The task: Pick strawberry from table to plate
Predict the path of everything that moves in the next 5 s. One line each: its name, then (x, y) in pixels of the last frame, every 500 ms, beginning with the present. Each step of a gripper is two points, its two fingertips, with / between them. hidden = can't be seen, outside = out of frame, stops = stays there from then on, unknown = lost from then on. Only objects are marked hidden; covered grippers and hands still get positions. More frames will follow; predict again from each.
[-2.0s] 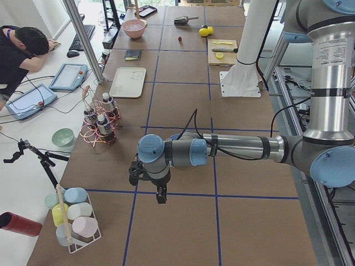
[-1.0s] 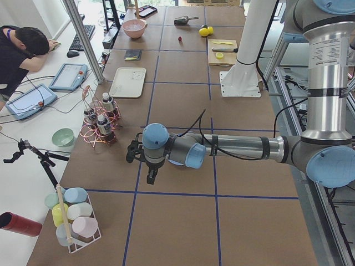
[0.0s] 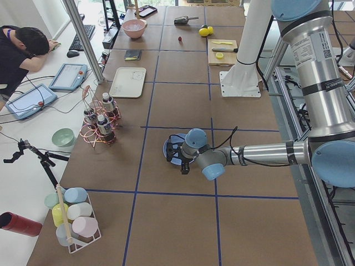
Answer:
blue plate: (178, 150) (178, 150) (178, 150) (179, 144) (172, 124) (152, 101) (162, 92) (172, 82) (176, 80) stops
robot's left gripper: (183, 170)/(182, 155) (182, 171)/(181, 158) (181, 169)/(181, 162) (183, 162)/(182, 161) (177, 143)/(177, 142) (155, 104)/(154, 103) (168, 82)/(168, 82) (178, 87)/(178, 86) (182, 89)/(182, 88) (175, 88)/(172, 80) (170, 87)/(167, 76)
robot's right gripper: outside outside outside outside outside (170, 3)/outside (170, 14)/(170, 10) (172, 22)/(173, 18) (173, 24)/(174, 20) (174, 29)/(175, 24) (178, 36)/(178, 31)

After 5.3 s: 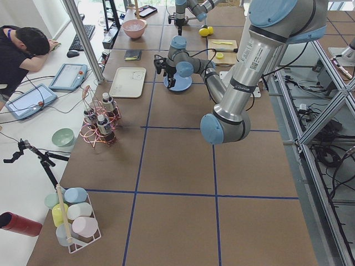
red strawberry: hidden hidden hidden (174, 34) (173, 49) (171, 65) (174, 74) (176, 81) stops
robot's left gripper: (169, 88)/(165, 77) (168, 89)/(164, 78) (167, 89)/(164, 78) (157, 91)/(155, 80) (147, 106)/(148, 95) (137, 120)/(141, 109) (129, 128)/(135, 117) (129, 129)/(135, 118) (128, 130)/(134, 119) (129, 139)/(136, 127) (133, 169)/(141, 153)
robot's right gripper: (179, 39)/(179, 33) (179, 40)/(179, 36) (179, 39)/(179, 37) (173, 37)/(173, 35) (169, 45)/(169, 43) (171, 65)/(171, 63) (174, 79)/(174, 76) (176, 82)/(176, 78) (173, 80)/(174, 72) (159, 53)/(160, 46) (161, 23)/(159, 17)

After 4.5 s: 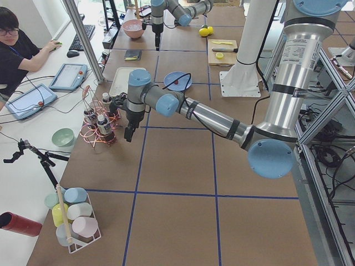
robot's left gripper: (129, 139)/(136, 127) (132, 168)/(141, 153) (148, 199)/(156, 181) (160, 213)/(166, 193) (160, 209)/(166, 189) (159, 200)/(164, 180) (159, 199)/(163, 179) stops
robot's right gripper: (159, 53)/(160, 46) (161, 23)/(159, 18) (172, 6)/(169, 2) (178, 1)/outside stops

